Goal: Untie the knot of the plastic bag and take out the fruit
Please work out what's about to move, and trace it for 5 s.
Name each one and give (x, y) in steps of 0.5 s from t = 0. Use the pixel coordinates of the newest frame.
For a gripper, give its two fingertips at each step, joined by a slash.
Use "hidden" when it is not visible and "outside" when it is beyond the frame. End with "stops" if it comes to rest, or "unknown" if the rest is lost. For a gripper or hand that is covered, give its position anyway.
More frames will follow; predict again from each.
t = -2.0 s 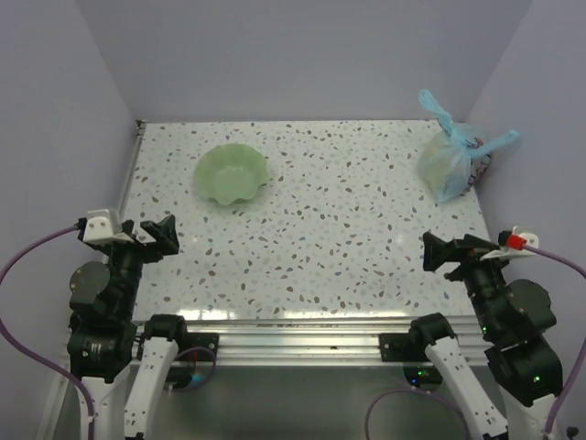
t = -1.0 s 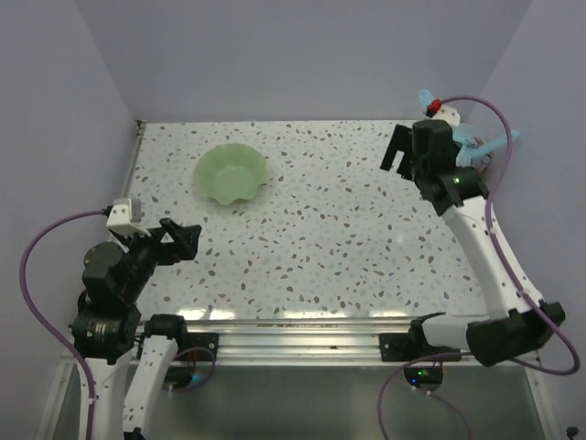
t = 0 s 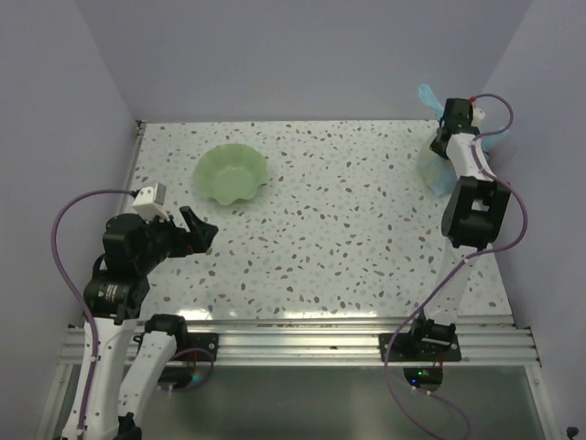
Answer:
light blue plastic bag: (452, 156) (362, 196) (304, 246) (309, 266) (311, 267) (315, 270) (317, 254) (314, 251) (314, 252) (314, 252) (318, 244)
yellow lemon: hidden hidden (300, 267) hidden hidden hidden (316, 271) (313, 266) (312, 267) (311, 267) (307, 263)
yellow pear: hidden hidden (282, 264) (296, 290) (297, 291) (297, 290) (279, 263) (274, 263) (274, 265) (272, 268) (273, 263)
robot's left gripper: (187, 230)/(217, 227) (184, 226)/(214, 223) (198, 218)/(226, 216) (257, 230)/(282, 236) (282, 245)/(307, 257) (304, 268)/(308, 270) (272, 238)/(272, 238) (268, 237)/(269, 237) (269, 239)/(269, 239) (262, 247)/(262, 247) (263, 228)/(265, 229)
robot's right gripper: (442, 154)/(442, 154) (374, 151)/(374, 151) (332, 241)/(337, 239) (333, 242)/(351, 233) (326, 249)/(349, 238) (335, 257)/(340, 254) (373, 230)/(373, 230) (343, 224)/(366, 215) (318, 236)/(339, 219) (338, 223)/(338, 223) (383, 212)/(383, 212)

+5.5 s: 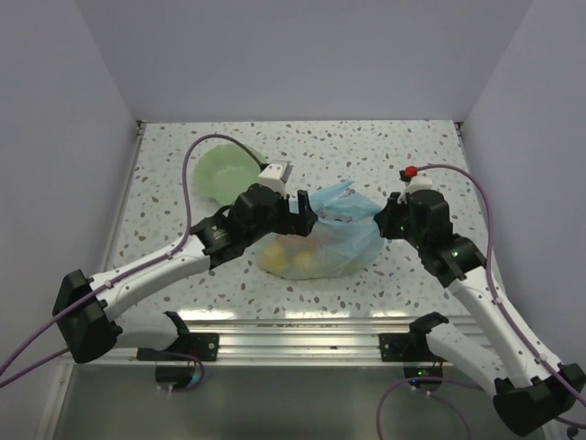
light blue plastic bag: (322, 236) (325, 235) (330, 234) (328, 237) (334, 217) (332, 214) (333, 218) (333, 219) (333, 219) (339, 219) (343, 221)
yellow lemon: (304, 259) hidden hidden (319, 271) hidden hidden hidden hidden hidden hidden (333, 225)
yellow pear: (274, 258) (277, 259) (281, 259) (284, 265) hidden hidden hidden hidden hidden hidden (313, 206)
orange-red fruit: (300, 243) (307, 243) (310, 246) (312, 251) hidden hidden hidden hidden hidden (346, 219) (342, 213)
yellow-green fruit: hidden hidden (348, 269) (355, 270) hidden hidden hidden hidden hidden hidden (353, 234)
robot's left gripper: (284, 210)/(315, 215) (290, 208)/(323, 212) (285, 207)/(318, 208) (262, 216)/(277, 213) (268, 162)/(268, 162) (268, 209)/(268, 209) (232, 214)/(261, 213) (227, 213)/(258, 212) (245, 226)/(276, 230) (257, 220)/(288, 223) (292, 211)/(324, 212)
robot's right gripper: (376, 216)/(376, 216) (379, 217)/(379, 217) (381, 219)/(381, 219) (398, 225)/(398, 225) (404, 196)/(404, 196) (392, 221)/(392, 221) (375, 222)/(408, 216) (331, 210)/(359, 194) (324, 224)/(349, 207) (337, 214)/(337, 214) (332, 192)/(332, 192)

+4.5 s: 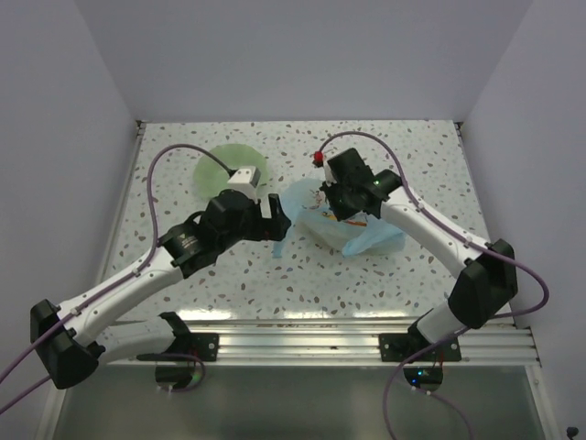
orange-red fruit: (346, 219) (342, 213) (345, 216) hidden (344, 199) hidden (347, 220) (352, 223) (350, 222) (345, 219) (344, 217)
robot's left gripper: (259, 219)/(290, 222) (295, 211)/(326, 213) (312, 210)/(335, 209) (293, 235)/(309, 234) (282, 249)/(298, 247) (288, 241)/(305, 240) (287, 242)/(305, 241) (281, 229)/(312, 233) (305, 219)/(332, 240) (286, 183)/(294, 186) (277, 170)/(295, 173)
robot's right gripper: (336, 212)/(336, 212) (332, 192)/(332, 192) (333, 198)/(333, 198) (355, 185)/(355, 185) (350, 179)/(374, 184) (334, 174)/(368, 173) (390, 251)/(390, 251) (383, 250)/(383, 250) (384, 239)/(384, 239) (385, 248)/(385, 248) (383, 252)/(383, 252)

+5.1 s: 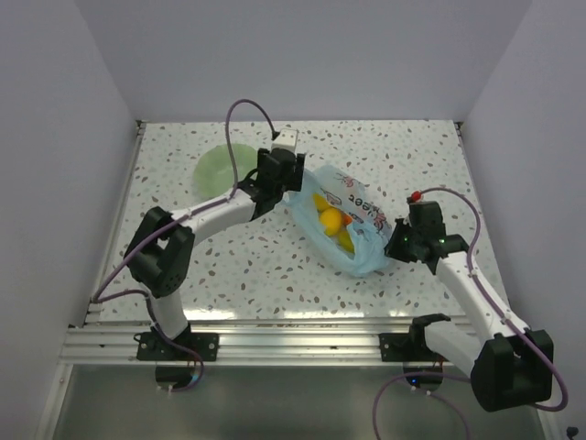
yellow lemon: (331, 221) (330, 221) hidden hidden hidden hidden hidden (321, 218) hidden hidden (318, 229)
robot's left gripper: (272, 170)/(296, 174) (287, 183)/(317, 193) (321, 214)/(347, 226) (321, 217)/(349, 229) (320, 214)/(347, 224) (322, 219)/(344, 226) (313, 217)/(335, 225) (304, 227)/(326, 235) (303, 231)/(324, 236) (304, 232)/(326, 235) (298, 234)/(327, 237)
robot's right gripper: (384, 252)/(384, 252) (385, 240)/(385, 240) (384, 242)/(384, 242) (383, 243)/(383, 243) (382, 242)/(382, 242) (382, 241)/(382, 241) (386, 241)/(386, 241) (382, 241)/(382, 241) (358, 227)/(388, 232) (353, 249)/(367, 252) (369, 263)/(369, 263)

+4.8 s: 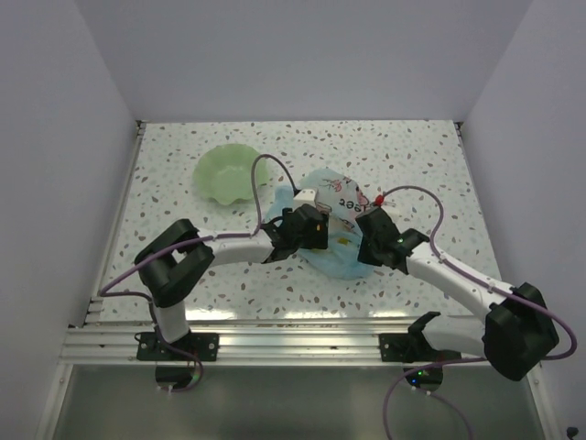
yellow lemon: (318, 229) (318, 229) hidden (301, 197) (281, 186) (263, 182) (245, 179) stops
orange-red fruit: hidden hidden hidden hidden (348, 227) (349, 225) (350, 223) (349, 222) (349, 221) (345, 207) (346, 202)
robot's left gripper: (302, 233)/(326, 236) (298, 233)/(327, 235) (301, 234)/(328, 235) (301, 227)/(323, 230) (242, 182)/(264, 179) (228, 177)/(248, 172) (225, 181)/(253, 175) (291, 211)/(319, 219) (310, 222)/(332, 228) (307, 190)/(334, 193) (315, 183)/(340, 187)
robot's right gripper: (364, 256)/(364, 256) (371, 264)/(371, 264) (371, 264)/(371, 264) (374, 259)/(374, 259) (375, 246)/(375, 246) (371, 245)/(371, 245) (372, 242)/(372, 242) (377, 242)/(377, 242) (375, 244)/(375, 244) (367, 244)/(367, 244) (358, 240)/(358, 240)

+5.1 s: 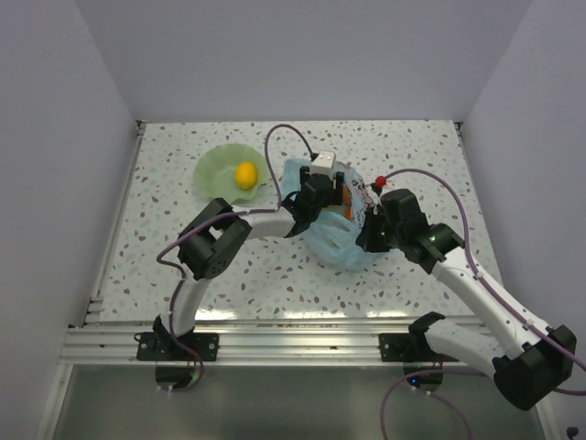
yellow pear: hidden (333, 197) (322, 216) (300, 204) (264, 176) (227, 180) (228, 189) stops
orange-red fruit: (346, 202) (346, 203) (346, 200) (346, 206) (346, 214) (346, 214) (347, 215) (349, 220) (348, 218) (345, 213) (337, 203)
robot's left gripper: (318, 182)/(340, 186) (324, 183)/(336, 186) (313, 199)/(325, 204) (311, 189)/(323, 195) (247, 154)/(261, 154) (215, 167)/(227, 164) (209, 182)/(232, 176) (232, 176)/(263, 173) (266, 211)/(296, 215) (292, 225)/(321, 234) (301, 247)/(328, 257)
robot's right gripper: (357, 241)/(357, 241) (358, 241)/(358, 241) (370, 231)/(370, 231) (375, 242)/(375, 242) (375, 244)/(375, 244) (373, 244)/(373, 244) (373, 244)/(373, 244) (377, 255)/(384, 255) (353, 217)/(386, 213) (352, 216)/(382, 214) (345, 208)/(345, 208)

